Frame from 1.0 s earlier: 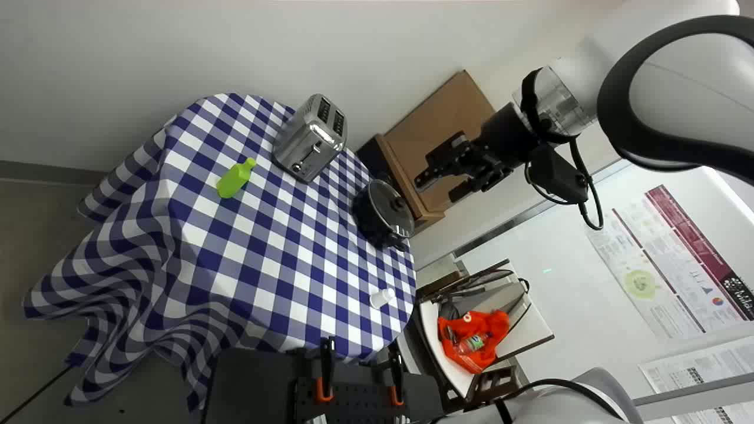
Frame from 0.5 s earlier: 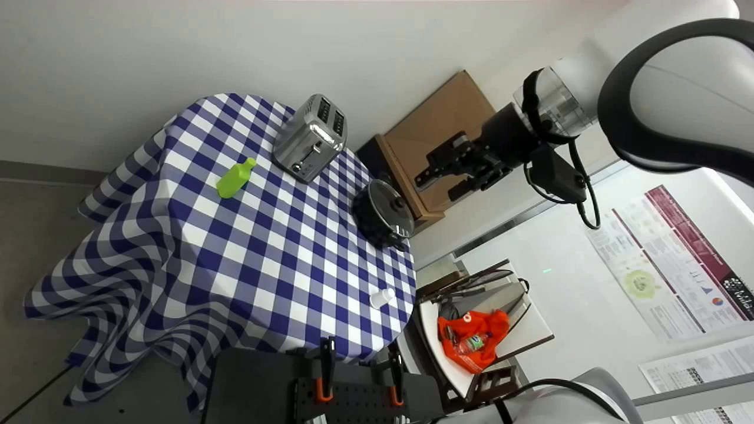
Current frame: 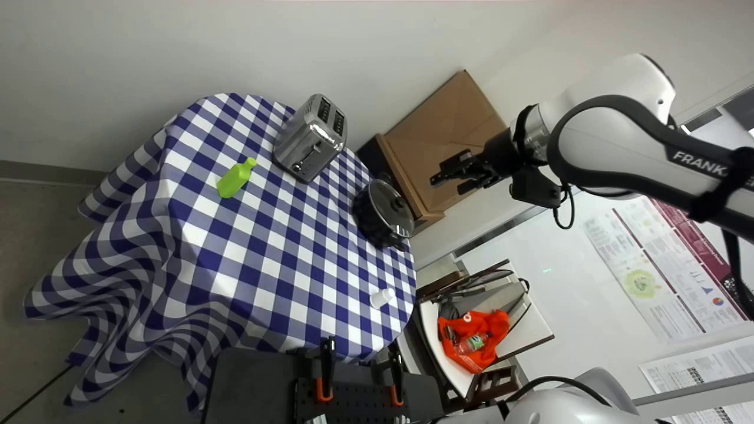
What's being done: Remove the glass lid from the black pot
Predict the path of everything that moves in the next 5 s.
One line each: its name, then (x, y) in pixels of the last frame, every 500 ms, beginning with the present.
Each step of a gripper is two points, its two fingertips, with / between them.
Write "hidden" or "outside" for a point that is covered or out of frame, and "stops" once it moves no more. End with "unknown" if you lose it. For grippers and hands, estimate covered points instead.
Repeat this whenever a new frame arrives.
glass lid: (391, 208) (391, 208) (391, 208) (391, 208) (391, 208) (391, 208) (391, 208) (391, 207) (388, 201) (379, 201) (344, 227)
gripper: (457, 190)/(431, 184) (449, 198)/(428, 191) (437, 188)/(418, 181) (435, 190)/(417, 182) (423, 197)/(406, 189) (413, 206)/(396, 198) (406, 207)/(396, 203) (405, 206)/(396, 202) (405, 197)/(395, 193) (396, 195)/(386, 193) (355, 216)/(342, 216)

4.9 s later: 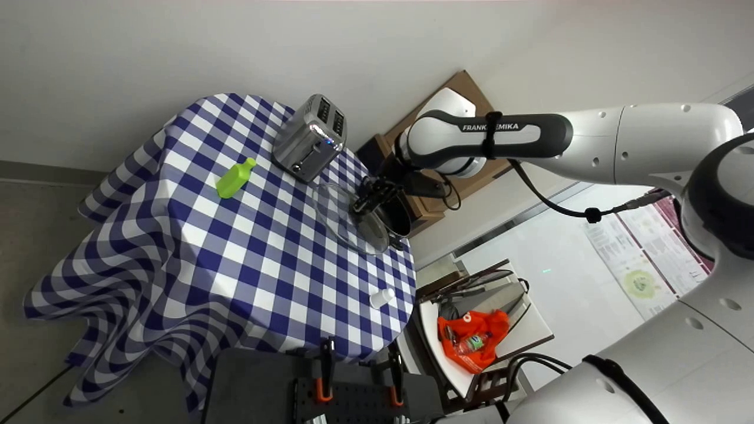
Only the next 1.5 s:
glass lid: (352, 219) (320, 250) (304, 259) (297, 266)
gripper: (368, 210)/(356, 209) (335, 239)/(320, 241) (323, 250)/(308, 250) (317, 256)/(301, 258)

